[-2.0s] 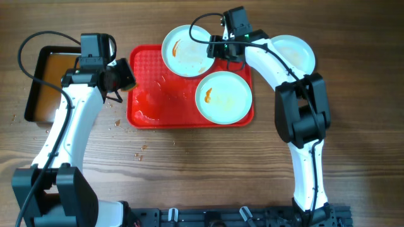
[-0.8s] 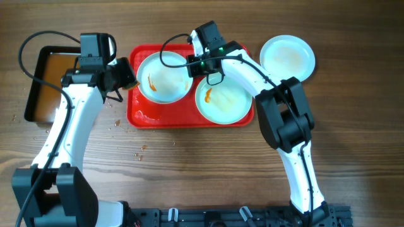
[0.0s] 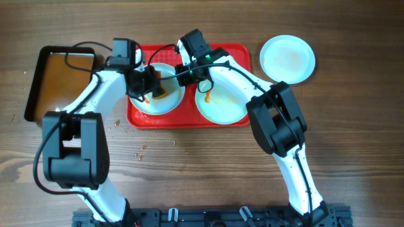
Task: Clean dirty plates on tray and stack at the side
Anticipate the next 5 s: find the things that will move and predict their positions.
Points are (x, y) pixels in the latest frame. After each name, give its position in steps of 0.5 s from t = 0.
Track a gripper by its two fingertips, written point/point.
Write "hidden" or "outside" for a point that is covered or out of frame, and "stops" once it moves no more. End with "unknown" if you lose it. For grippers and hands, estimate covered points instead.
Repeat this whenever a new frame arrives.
pale green plate: (157, 89) (157, 89) (157, 89) (156, 89) (155, 89) (156, 89) (157, 90) (159, 89) (164, 83) (175, 58) (189, 34)
orange and green sponge: (158, 86) (162, 90) (142, 91) (141, 91) (139, 90) (144, 89) (153, 89) (148, 94) (136, 83) (124, 62) (133, 70)
robot's left gripper: (157, 84)/(157, 84) (160, 89)/(160, 89) (131, 92)/(131, 92) (157, 88)/(157, 88) (135, 92)/(135, 92) (128, 80)/(128, 80) (153, 89)/(153, 89) (146, 94)/(146, 94) (117, 75)/(118, 75) (126, 65)/(126, 65) (137, 72)/(137, 72)
robot's right gripper: (180, 78)/(180, 78) (180, 78)/(180, 78) (180, 78)/(181, 78) (181, 78)/(181, 78) (181, 79)/(181, 79) (180, 80)/(180, 80) (180, 80)/(181, 80) (181, 80)/(181, 80) (189, 73)/(189, 73) (201, 38)/(201, 37) outside

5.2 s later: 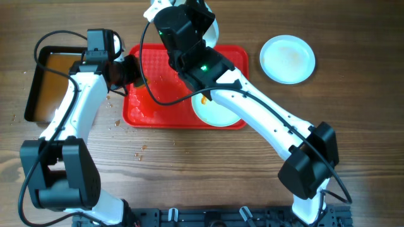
pale green plate: (195, 24) (228, 24) (297, 24) (292, 53) (287, 59) stops
pale green plate: (220, 100) (220, 100) (220, 100) (220, 100) (220, 100) (220, 100) (220, 100) (218, 99) (208, 95) (201, 92) (201, 92)
robot's right gripper: outside (229, 10)/(229, 10) (329, 31)/(329, 31) (315, 54)/(327, 61) (256, 75)/(265, 79) (243, 105)/(254, 107) (234, 110)/(246, 114) (233, 111)/(245, 115) (230, 98)/(232, 98) (219, 79)/(237, 74) (214, 68)/(241, 62)

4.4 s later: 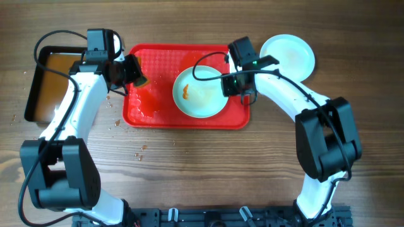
pale green plate: (201, 92) (201, 92) (200, 93) (194, 96) (176, 82) (179, 80) (178, 82) (178, 86) (176, 88) (176, 89) (172, 91)
orange and green sponge: (139, 73) (140, 72) (140, 71) (145, 70) (164, 70) (172, 77) (179, 82) (174, 84) (150, 76) (166, 90) (155, 87)
robot's left gripper: (137, 71)/(137, 71) (137, 70)/(137, 70) (138, 70)/(138, 70) (141, 68)/(141, 68) (164, 70)/(164, 70) (172, 74)/(172, 74) (180, 80)/(180, 80) (172, 85)/(172, 85) (141, 72)/(141, 72) (171, 90)/(171, 90) (143, 87)/(143, 87)
robot's right gripper: (223, 89)/(234, 87) (217, 73)/(244, 66) (219, 85)/(231, 81) (221, 88)/(221, 87) (202, 77)/(202, 77) (204, 77)/(204, 77) (203, 77)/(203, 77) (203, 80)/(203, 80) (200, 82)/(200, 82) (201, 82)/(201, 82) (197, 84)/(197, 84)

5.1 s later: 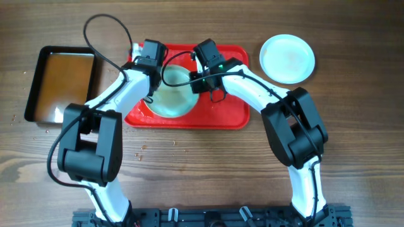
pale green plate: (171, 91) (173, 91) (175, 90) (177, 89) (180, 90) (200, 62) (217, 30) (234, 39) (291, 43) (296, 51) (287, 59)
orange and green sponge: (151, 85) (158, 85) (165, 85) (172, 85) (140, 73) (145, 68) (150, 73) (150, 73) (150, 73) (125, 70) (93, 67)
robot's left gripper: (132, 79)/(132, 79) (160, 74)/(160, 74) (183, 89)/(183, 89) (168, 85)/(168, 85) (131, 68)/(131, 68) (148, 69)/(148, 69) (149, 71)/(149, 71) (149, 71)/(149, 71) (149, 72)/(149, 72) (149, 71)/(149, 71) (87, 65)/(87, 65)
robot's right gripper: (197, 84)/(198, 84) (202, 82)/(202, 82) (202, 82)/(202, 82) (202, 83)/(202, 83) (206, 84)/(206, 83) (234, 34)/(234, 34) (223, 5)/(223, 5) (251, 20)/(252, 20) (336, 49)/(337, 49) (309, 58)/(319, 66) (255, 53)/(276, 60)

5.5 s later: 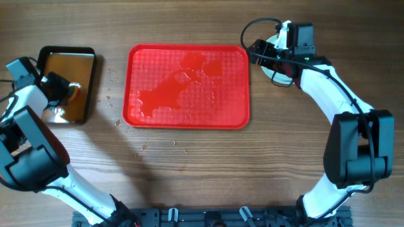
orange and green sponge: (69, 92) (65, 91) (63, 93) (66, 95) (66, 93) (62, 93) (63, 93) (64, 92) (63, 91) stops
robot's left gripper: (63, 89)/(65, 87) (54, 78)/(56, 75) (74, 92)/(74, 92) (66, 89)/(66, 89) (68, 92)/(68, 92) (70, 99)/(70, 99) (52, 79)/(52, 79) (56, 85)/(56, 85) (54, 79)/(54, 79) (43, 76)/(60, 50) (44, 76)/(61, 50)
robot's right gripper: (248, 50)/(268, 58) (248, 50)/(268, 58) (248, 51)/(268, 58) (248, 53)/(268, 60) (248, 53)/(268, 61) (248, 53)/(268, 61) (248, 54)/(268, 61) (248, 54)/(268, 61) (248, 54)/(269, 62) (275, 55)/(306, 62) (278, 73)/(307, 87)

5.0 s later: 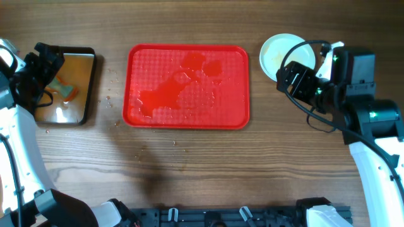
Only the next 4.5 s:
robot's left gripper: (44, 76)/(61, 50) (44, 76)/(61, 50) (44, 76)/(61, 50) (44, 76)/(61, 50) (44, 76)/(61, 50) (44, 77)/(61, 51) (108, 98)/(133, 90) (120, 124)/(147, 122) (121, 135)/(148, 134) (110, 124)/(141, 121)
robot's right gripper: (278, 73)/(307, 87) (283, 73)/(313, 86) (290, 105)/(317, 109) (298, 112)/(329, 116) stops

